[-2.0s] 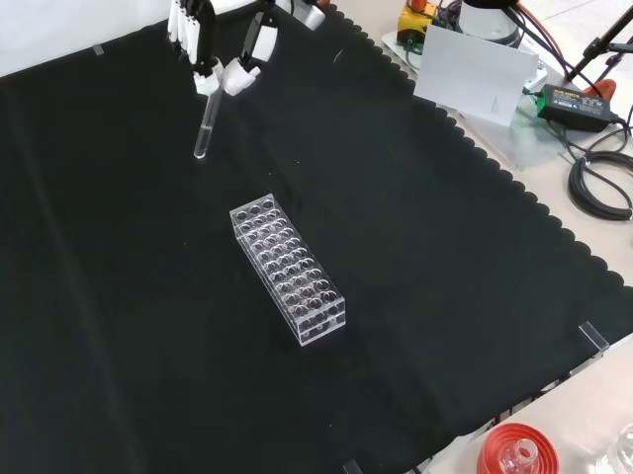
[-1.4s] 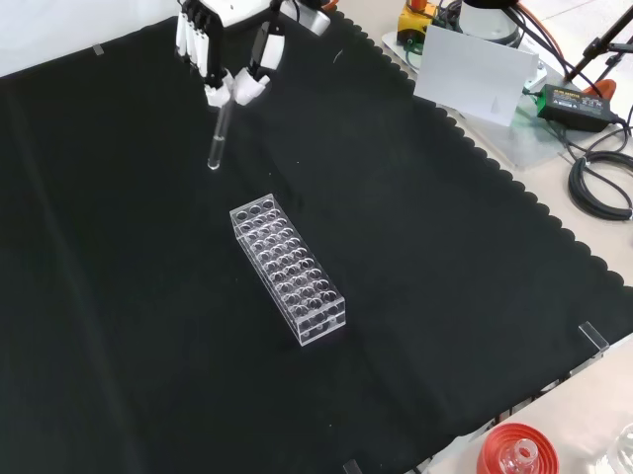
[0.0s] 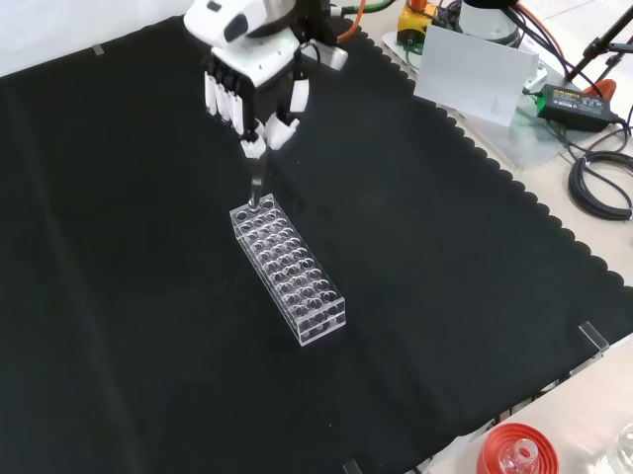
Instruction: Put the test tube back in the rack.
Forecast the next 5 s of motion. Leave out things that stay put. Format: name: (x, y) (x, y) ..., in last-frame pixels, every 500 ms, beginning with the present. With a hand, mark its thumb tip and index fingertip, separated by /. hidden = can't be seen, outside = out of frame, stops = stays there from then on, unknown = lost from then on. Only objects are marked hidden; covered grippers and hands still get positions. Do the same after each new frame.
clear glass test tube: (258, 167) (265, 182) (267, 189) (266, 194) (261, 200) (258, 204) (257, 205) (261, 205) (261, 207) (261, 210) (261, 215)
white and black robot hand: (271, 141)/(255, 151) (278, 160)/(262, 171) (278, 167)/(264, 179) (275, 173)/(261, 185) (269, 178)/(256, 190) (266, 181)/(253, 193) (265, 183)/(252, 195) (269, 183)/(255, 195) (269, 184)/(255, 197) (269, 189)/(256, 201) (271, 195)/(258, 206)

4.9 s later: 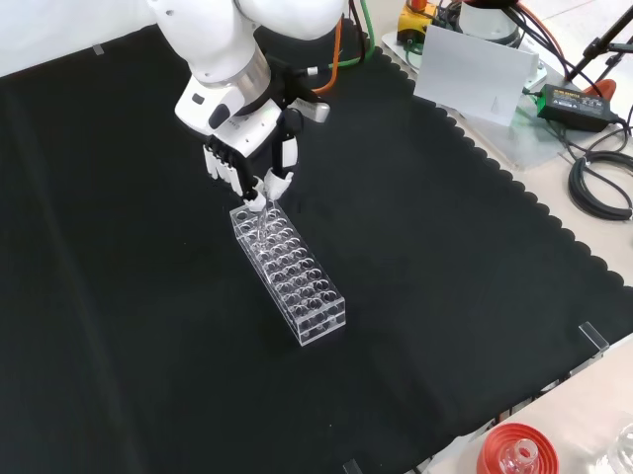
clear glass test tube: (261, 214) (262, 218) (262, 223) (262, 224) (261, 224) (260, 224) (259, 225) (260, 228) (263, 233) (263, 238) (263, 242)
white and black robot hand: (271, 194)/(258, 205) (272, 199)/(260, 211) (273, 204)/(261, 217) (272, 206)/(260, 219) (271, 206)/(259, 219) (269, 206)/(258, 218) (269, 207)/(257, 220) (269, 209)/(258, 223) (273, 214)/(262, 227) (273, 218)/(262, 232) (273, 222)/(261, 236)

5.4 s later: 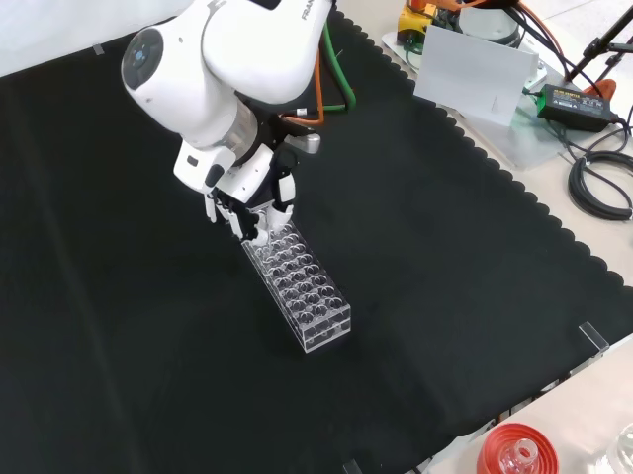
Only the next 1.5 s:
white and black robot hand: (273, 225)/(261, 240) (279, 215)/(256, 236) (284, 205)/(251, 232) (289, 197)/(247, 229)

